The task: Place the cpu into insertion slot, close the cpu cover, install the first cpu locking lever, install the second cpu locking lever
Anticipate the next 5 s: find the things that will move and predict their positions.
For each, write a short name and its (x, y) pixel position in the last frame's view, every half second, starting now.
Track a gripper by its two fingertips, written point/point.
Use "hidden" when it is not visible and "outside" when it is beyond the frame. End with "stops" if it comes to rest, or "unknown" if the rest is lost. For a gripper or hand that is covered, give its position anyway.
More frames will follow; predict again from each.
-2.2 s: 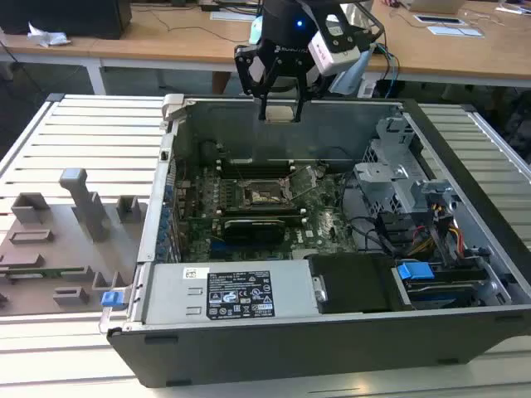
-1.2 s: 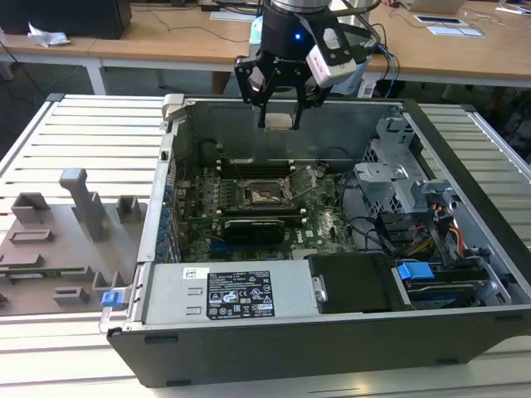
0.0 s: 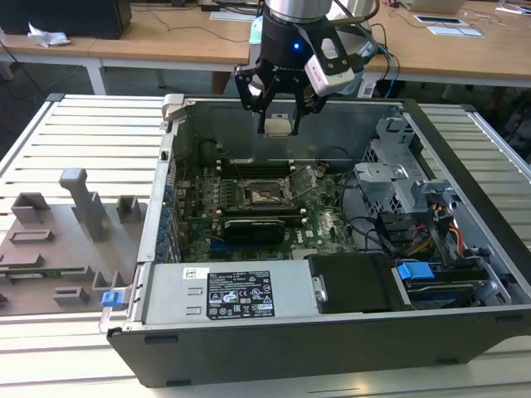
silver CPU chip: (278, 127) (278, 129) (278, 130) (277, 132) (277, 133) (277, 134) (277, 135) (276, 137) (276, 139) stops
gripper: (292, 134)/(264, 133) (291, 136)/(263, 135) (291, 137)/(263, 136) (291, 138)/(263, 137) (291, 140)/(263, 139) (291, 141)/(263, 140) (290, 142)/(263, 141) (290, 143)/(263, 142) (290, 144)/(263, 143) (290, 146)/(263, 145) (289, 149)/(262, 148)

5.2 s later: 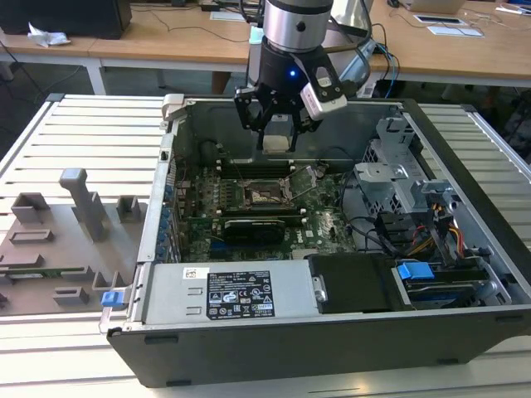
silver CPU chip: (276, 143) (276, 146) (275, 148) (275, 149) (275, 150) (275, 152) (275, 153) (275, 154) stops
gripper: (289, 150)/(262, 149) (289, 152)/(262, 151) (289, 153)/(262, 153) (288, 154)/(262, 154) (288, 156)/(262, 155) (288, 157)/(262, 156) (288, 159)/(262, 158) (288, 160)/(262, 159) stops

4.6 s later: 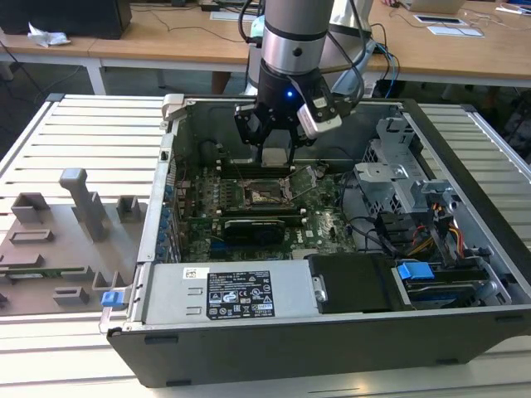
silver CPU chip: (275, 157) (274, 158) (274, 160) (274, 162) (273, 164) (273, 166) stops
gripper: (287, 163)/(261, 162) (287, 164)/(261, 163) (287, 166)/(261, 165) (287, 167)/(261, 166) (286, 169)/(261, 168) (286, 171)/(261, 170) (286, 173)/(261, 172) stops

